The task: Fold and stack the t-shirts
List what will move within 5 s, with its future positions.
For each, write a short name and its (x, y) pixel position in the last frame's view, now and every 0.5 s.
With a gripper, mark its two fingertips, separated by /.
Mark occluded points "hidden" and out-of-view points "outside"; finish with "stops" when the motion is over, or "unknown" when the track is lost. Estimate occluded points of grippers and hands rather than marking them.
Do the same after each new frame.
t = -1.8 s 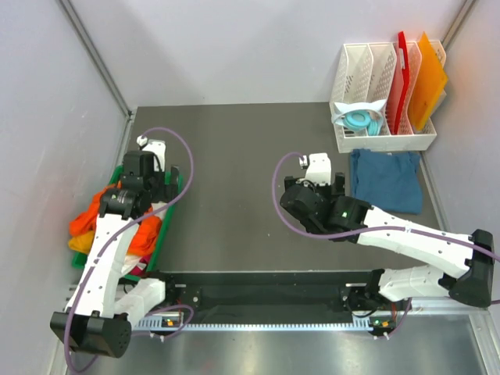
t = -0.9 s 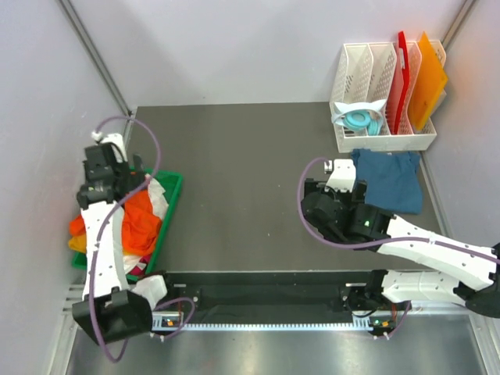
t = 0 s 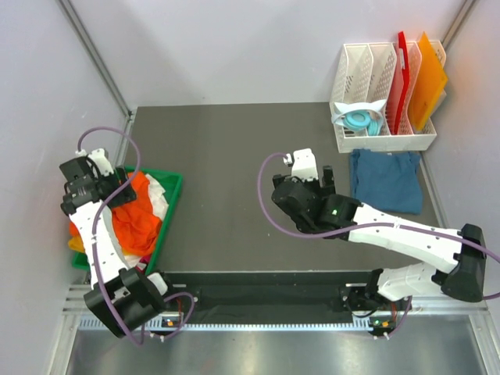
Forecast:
orange t-shirt: (121, 216) (121, 216) (123, 216) (150, 199) (189, 177) (248, 169) (286, 198) stops
green bin of clothes: (127, 223) (127, 223) (127, 223) (127, 223) (127, 223) (127, 223) (127, 223) (127, 223) (125, 223) (114, 224) (110, 224)
robot's left gripper: (116, 201)/(136, 194) (101, 208)/(119, 199) (116, 208)/(116, 208) (147, 116)/(147, 116) (226, 143)/(226, 143) (259, 124)/(260, 124) (203, 136)/(220, 144) (203, 191)/(203, 191) (190, 201)/(190, 201) (166, 205)/(166, 205) (159, 203)/(164, 202)
robot's right gripper: (290, 186)/(322, 180) (291, 185)/(323, 180) (292, 184)/(324, 180) (292, 187)/(324, 183) (300, 182)/(333, 182) (306, 186)/(338, 187) (304, 185)/(337, 187) (299, 187)/(331, 188) (302, 186)/(335, 188) (303, 186)/(335, 189) (306, 191)/(338, 193)

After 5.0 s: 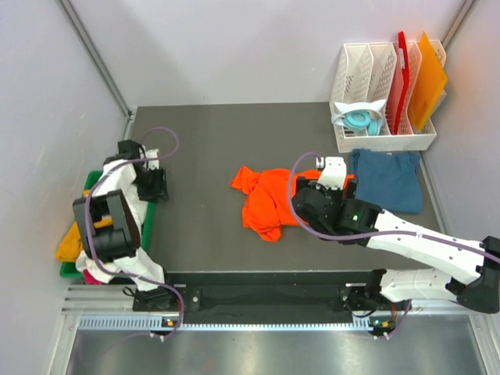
orange t-shirt: (286, 198) (286, 198) (286, 198) (287, 198) (284, 197) (265, 190) (260, 190) (257, 191) (244, 164) (264, 125) (253, 139)
robot's left gripper: (158, 201)/(168, 200) (203, 189)/(215, 194) (224, 181)/(235, 186) (239, 189)/(249, 194) (240, 185)/(240, 185) (203, 167)/(203, 167) (197, 174)/(197, 174) (191, 174)/(191, 174) (151, 128)/(151, 128) (138, 134)/(138, 134) (126, 122)/(126, 122)
robot's right gripper: (306, 191)/(338, 193) (299, 196)/(330, 196) (299, 196)/(331, 195) (295, 192)/(326, 191) (296, 192)/(327, 193) (332, 188)/(360, 197) (326, 186)/(344, 190) (337, 191)/(337, 191) (362, 104)/(362, 104) (381, 124)/(381, 124) (392, 110)/(392, 110)

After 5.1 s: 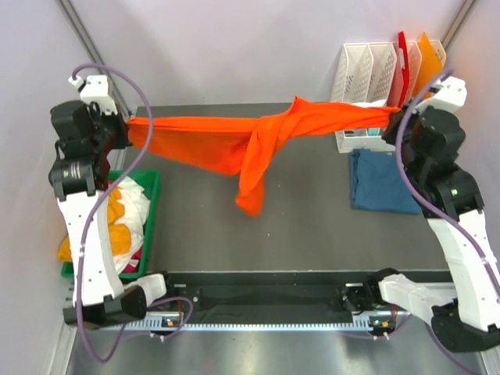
orange t-shirt: (252, 141) (236, 193) (234, 202) (236, 203) (236, 203) (236, 203) (236, 203) (236, 203) (236, 203) (241, 179) (250, 143)
robot's left gripper: (126, 125)/(126, 125) (141, 171)/(141, 171) (151, 181)/(151, 181) (158, 185)/(158, 185) (160, 189)/(160, 189) (159, 193)/(159, 193) (158, 192)/(158, 192) (159, 189)/(159, 189) (158, 192)/(158, 192) (159, 194)/(159, 194) (146, 160)/(146, 160)
robot's right gripper: (395, 113)/(395, 113) (359, 181)/(373, 185) (336, 163)/(354, 168) (264, 180)/(279, 177) (245, 182)/(258, 179) (251, 182)/(252, 182) (276, 157)/(276, 157) (254, 170)/(271, 167) (248, 178)/(264, 174) (259, 180)/(259, 180) (303, 117)/(303, 117)

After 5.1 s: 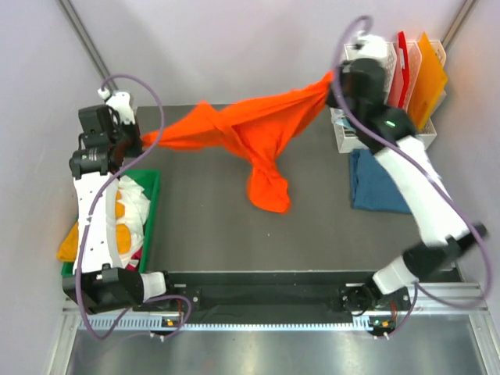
orange t-shirt: (252, 135) (262, 162) (263, 133) (263, 154) (262, 175) (256, 164) (258, 172) (258, 170) (258, 170) (258, 170) (263, 169)
robot's left gripper: (141, 143)/(141, 143) (155, 172)/(155, 172) (125, 92)/(125, 92) (107, 113)/(107, 113) (140, 146)/(140, 146) (139, 138)/(153, 137) (134, 141)/(160, 140) (141, 156)/(167, 155) (145, 163)/(170, 162) (144, 166)/(170, 166) (146, 168)/(171, 168)
robot's right gripper: (329, 87)/(329, 87) (338, 172)/(338, 172) (367, 75)/(367, 75) (411, 97)/(411, 97) (341, 106)/(341, 106) (308, 98)/(321, 99) (281, 120)/(303, 118) (258, 219)/(268, 214) (259, 232)/(271, 228) (259, 232)/(263, 231) (290, 229)/(290, 229)

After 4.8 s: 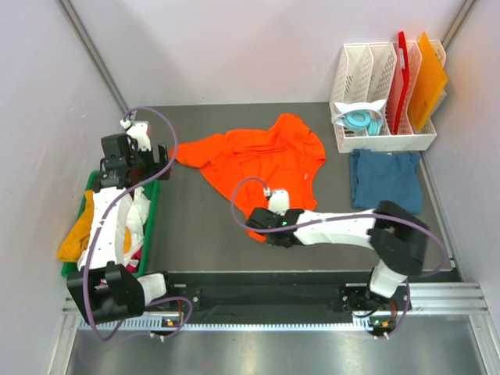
orange t-shirt: (260, 171) (265, 170) (267, 173) (267, 173) (267, 173) (267, 173) (263, 168) (253, 161) (258, 148) (261, 143) (269, 159)
robot's left gripper: (145, 168)/(170, 168) (154, 169)/(178, 169) (199, 158)/(220, 162) (214, 150)/(225, 152) (214, 157)/(224, 159) (222, 162)/(223, 162) (207, 149)/(207, 149) (154, 128)/(154, 128) (137, 101)/(137, 101) (108, 97)/(108, 97) (83, 117)/(83, 117)
robot's right gripper: (276, 234)/(276, 234) (325, 226)/(325, 226) (327, 233)/(327, 233) (326, 232)/(326, 232) (327, 232)/(327, 232) (328, 233)/(328, 233) (328, 229)/(328, 229) (343, 194)/(343, 194) (408, 104)/(408, 104) (420, 102)/(420, 102) (474, 86)/(474, 86)

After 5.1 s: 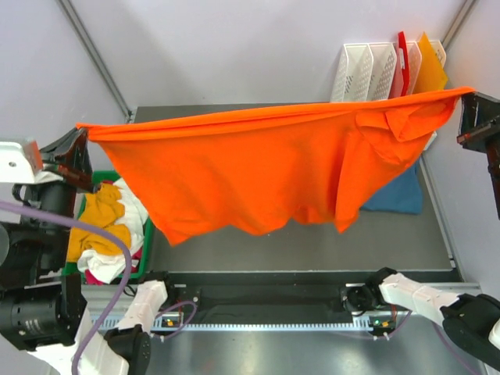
orange t-shirt: (270, 162) (253, 180) (242, 94) (243, 133) (244, 174) (252, 143) (252, 105) (236, 112) (241, 152) (255, 156) (242, 108)
robot's left gripper: (79, 124)/(79, 124) (113, 107)/(113, 107) (79, 78)/(79, 78) (63, 131)/(63, 131) (102, 109)/(102, 109) (143, 101)/(143, 101) (152, 50)/(152, 50) (127, 67)/(127, 67) (38, 101)/(38, 101) (139, 94)/(139, 94) (146, 43)/(146, 43)
robot's right gripper: (473, 89)/(473, 89) (398, 75)/(398, 75) (387, 61)/(387, 61) (412, 93)/(412, 93) (409, 59)/(409, 59) (374, 74)/(374, 74) (356, 34)/(356, 34) (350, 62)/(350, 62) (435, 39)/(435, 39) (396, 29)/(396, 29) (340, 40)/(340, 40)

